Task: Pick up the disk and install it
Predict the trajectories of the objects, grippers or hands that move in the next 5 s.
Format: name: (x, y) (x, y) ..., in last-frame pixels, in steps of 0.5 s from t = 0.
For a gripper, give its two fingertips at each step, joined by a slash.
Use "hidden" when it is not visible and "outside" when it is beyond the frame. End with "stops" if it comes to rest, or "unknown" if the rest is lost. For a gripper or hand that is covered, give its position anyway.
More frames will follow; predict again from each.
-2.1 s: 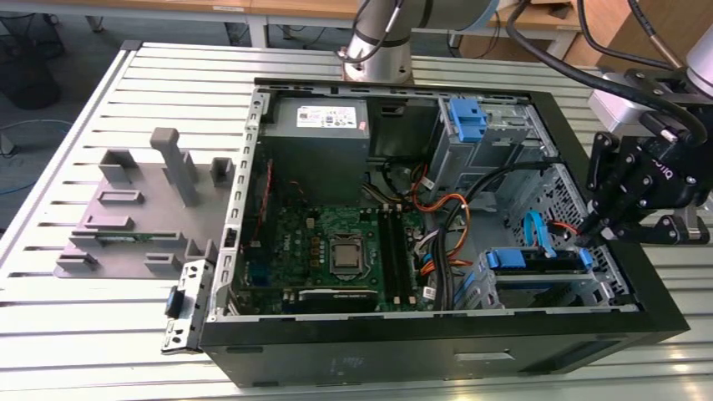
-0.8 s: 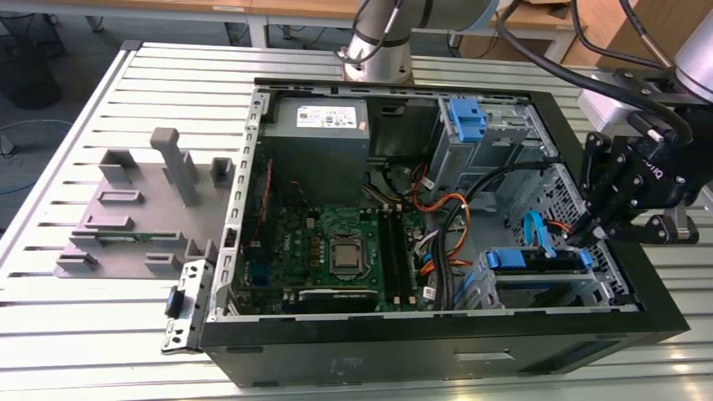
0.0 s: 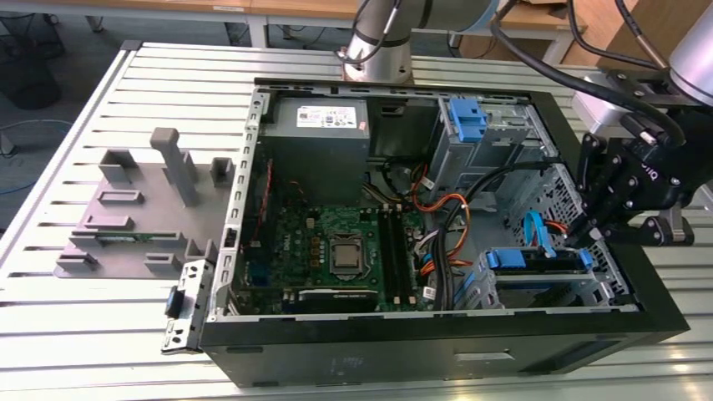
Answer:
gripper: (574, 240)/(576, 246) (571, 241)/(574, 247) (573, 246)/(576, 251) (574, 249)/(577, 254) (576, 249)/(578, 254) (576, 249)/(578, 254) (577, 249)/(579, 254) (577, 248)/(580, 255) (575, 246)/(581, 258) stops

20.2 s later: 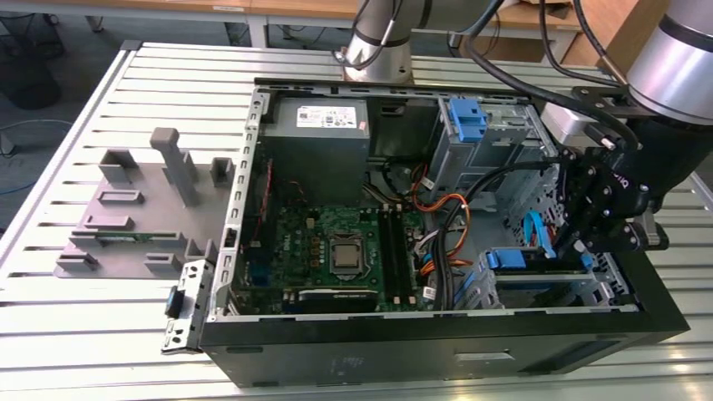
gripper: (559, 250)/(565, 261) (561, 248)/(567, 258) (564, 245)/(570, 256) (564, 240)/(570, 251) (562, 234)/(567, 245) (563, 238)/(569, 250) (562, 238)/(567, 249) stops

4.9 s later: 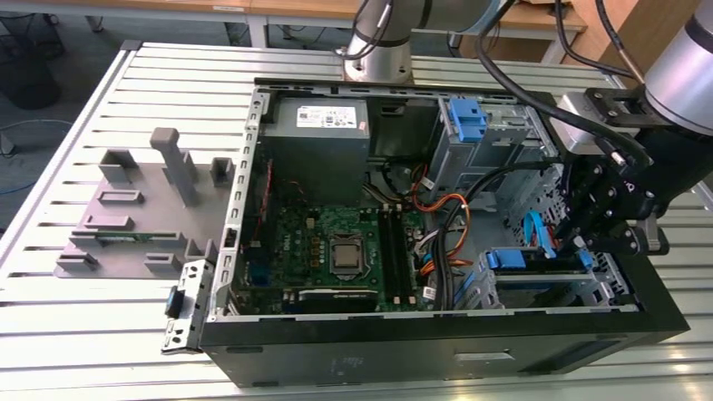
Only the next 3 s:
gripper: (558, 242)/(563, 253) (558, 241)/(563, 253) (562, 238)/(567, 249) (565, 234)/(571, 246) (566, 234)/(571, 245) (566, 234)/(571, 245) (568, 239)/(569, 239)

